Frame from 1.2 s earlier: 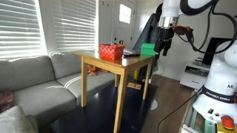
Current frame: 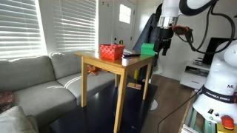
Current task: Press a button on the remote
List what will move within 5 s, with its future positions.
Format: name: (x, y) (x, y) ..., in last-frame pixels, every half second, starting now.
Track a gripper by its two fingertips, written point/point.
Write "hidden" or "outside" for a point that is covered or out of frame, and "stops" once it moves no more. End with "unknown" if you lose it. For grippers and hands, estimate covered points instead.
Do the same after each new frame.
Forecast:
gripper: (163, 55)/(156, 58) (157, 49)/(149, 50) (149, 49)/(145, 49) (142, 50)/(142, 50) (140, 51)/(140, 51) (138, 52)/(138, 52) stops

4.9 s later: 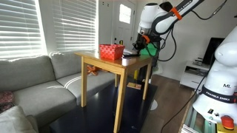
gripper: (138, 53)/(138, 53) (138, 53)/(138, 53) (137, 53)/(137, 53) (137, 54)/(137, 54) (136, 54)/(136, 54) (137, 54)/(137, 54) (140, 49)/(140, 49) (143, 46)/(141, 46) (152, 38)/(146, 37) (157, 35)/(149, 34) (157, 35)/(149, 34)

